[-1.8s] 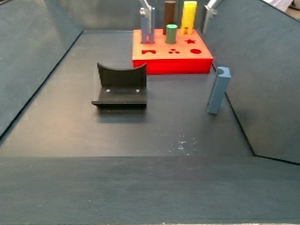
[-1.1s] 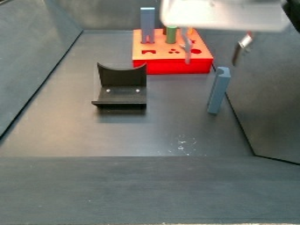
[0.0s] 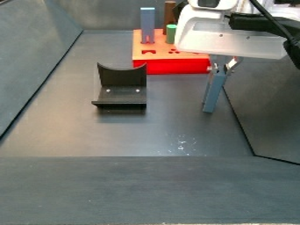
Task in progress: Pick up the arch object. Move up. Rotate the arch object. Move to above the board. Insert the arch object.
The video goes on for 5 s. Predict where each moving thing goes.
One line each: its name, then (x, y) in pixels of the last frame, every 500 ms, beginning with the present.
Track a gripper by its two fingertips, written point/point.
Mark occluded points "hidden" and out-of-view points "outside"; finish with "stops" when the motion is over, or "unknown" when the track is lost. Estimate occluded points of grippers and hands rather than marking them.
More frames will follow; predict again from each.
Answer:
blue arch block: (214, 90) (213, 88) (211, 76) (210, 64) (206, 48) (199, 28) (195, 16) (195, 26) (192, 49) (189, 68) (186, 76)
gripper: (205, 81)/(228, 83) (207, 79)/(223, 81) (205, 81)/(223, 83) (210, 65)/(228, 67) (192, 29)/(211, 31) outside outside/(208, 1) (188, 12)/(207, 12) (184, 41)/(201, 41) (181, 62)/(197, 61) (179, 70)/(194, 69)

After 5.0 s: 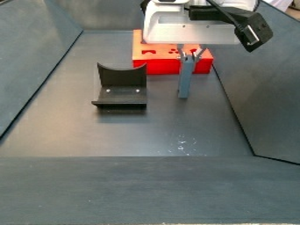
blue arch block: (186, 76) (186, 76) (186, 76) (186, 76) (186, 76) (186, 76) (186, 76) (186, 76) (187, 75) (188, 73) (194, 58)
gripper: (179, 70)/(194, 69) (170, 67)/(204, 68) (173, 45)/(210, 46) (174, 43)/(211, 49) (176, 41)/(209, 51) (180, 39)/(205, 54) (186, 39)/(199, 55) (188, 41)/(196, 58) (186, 58)/(192, 76) (187, 69)/(190, 77) (194, 53)/(197, 61)

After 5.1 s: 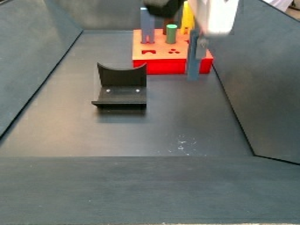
blue arch block: (195, 54) (203, 31) (214, 5) (220, 1) hidden hidden hidden hidden hidden hidden (148, 31)
gripper: (196, 49)/(199, 57) (205, 25)/(209, 32) outside outside outside outside outside outside outside outside (138, 21)/(151, 20)

